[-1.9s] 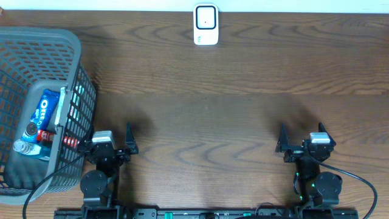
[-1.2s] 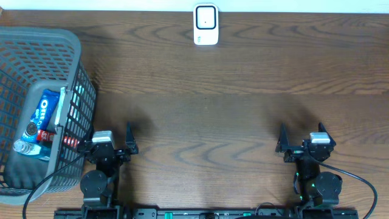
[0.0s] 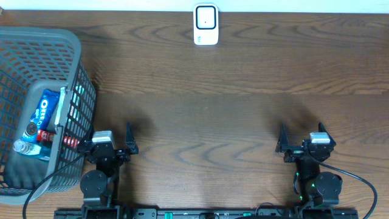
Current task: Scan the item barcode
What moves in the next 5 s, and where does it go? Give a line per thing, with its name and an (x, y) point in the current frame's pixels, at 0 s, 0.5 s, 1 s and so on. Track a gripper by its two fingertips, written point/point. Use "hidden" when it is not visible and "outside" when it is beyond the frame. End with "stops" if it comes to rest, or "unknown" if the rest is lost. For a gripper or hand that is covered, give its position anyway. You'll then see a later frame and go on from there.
robot's left gripper: (93, 126)/(127, 123) (93, 126)/(127, 123) (105, 124)/(137, 126) (100, 112)/(136, 115) (93, 105)/(132, 109) (16, 105)/(55, 75) outside/(11, 114) (15, 159)/(31, 124) (13, 159)/(29, 126) (24, 163)/(37, 137) (32, 157)/(37, 145)

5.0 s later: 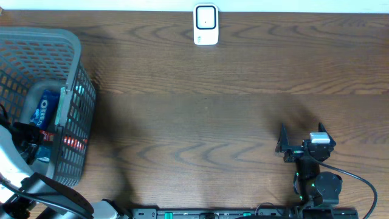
teal mouthwash bottle: (33, 151) (18, 119) (65, 74) (139, 64) (176, 83) (171, 94) stops
robot's left gripper: (32, 157)/(37, 145) (6, 131)/(11, 118) (31, 74)/(39, 62) (144, 68)/(155, 59) (168, 86)/(175, 76) (169, 97)/(174, 86) (162, 104)/(175, 80) (95, 68)/(115, 33) (11, 106)/(23, 66) (36, 124)/(47, 94) (48, 149)/(59, 121)

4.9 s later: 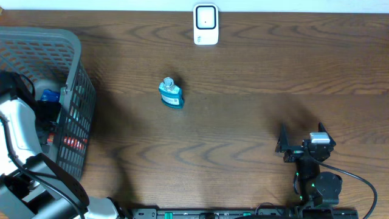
red Nescafe sachet: (62, 139) (62, 139) (61, 141) (70, 98) (133, 78) (216, 95) (210, 109) stops
robot's left gripper: (44, 147)/(55, 118) (57, 154)/(68, 127) (64, 145)/(65, 144) (1, 95)/(2, 94) (158, 57)/(159, 57) (220, 99)/(221, 99) (195, 100)/(217, 107) (33, 64)/(72, 35) (25, 117)/(19, 83) (43, 118)/(33, 92) (50, 128)/(36, 107)

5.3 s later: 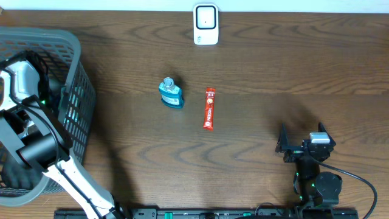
blue Oreo pack: hidden hidden (37, 122) (35, 120) (24, 111) (16, 58) (123, 77) (218, 104) (237, 113) (236, 117) (236, 117)
robot's left gripper: (47, 131)/(41, 119) (40, 128)/(39, 121) (38, 125)/(27, 102) (45, 130)/(38, 118) (26, 113)/(26, 112) (1, 60)/(1, 58) (211, 61)/(213, 62) (240, 103)/(241, 103) (229, 109)/(254, 120) (126, 21)/(169, 21) (15, 84)/(47, 61)

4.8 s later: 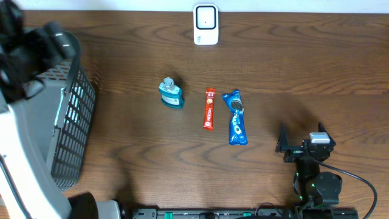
mint green wipes packet: (67, 106) (67, 106) (67, 106) (67, 107) (47, 105) (85, 91) (164, 98) (210, 120) (215, 136) (216, 141) (216, 141)
robot's left gripper: (28, 56)/(68, 38) (35, 99)/(63, 80) (46, 107)/(74, 93) (58, 112)/(79, 102) (51, 113)/(57, 109) (37, 65)/(47, 62) (185, 92)/(192, 96) (209, 127)/(216, 129) (203, 129)/(232, 134) outside outside

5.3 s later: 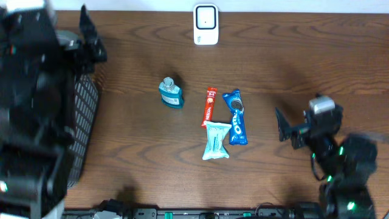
robot's left gripper: (25, 17)/(84, 10) outside/(39, 85) outside/(41, 114) outside/(28, 174) outside/(26, 172) outside/(55, 147) (52, 128)/(100, 129) (68, 125)/(111, 124) (72, 125)/(113, 125) stops
robot's right gripper: (276, 108)/(313, 95) (271, 87)/(302, 71) (243, 92)/(270, 74) (221, 96)/(246, 76) (220, 86)/(246, 64) (215, 85)/(240, 63) (204, 79)/(228, 56) (185, 83)/(205, 60) (165, 89)/(181, 65) (157, 102)/(172, 78) (157, 102)/(170, 79)

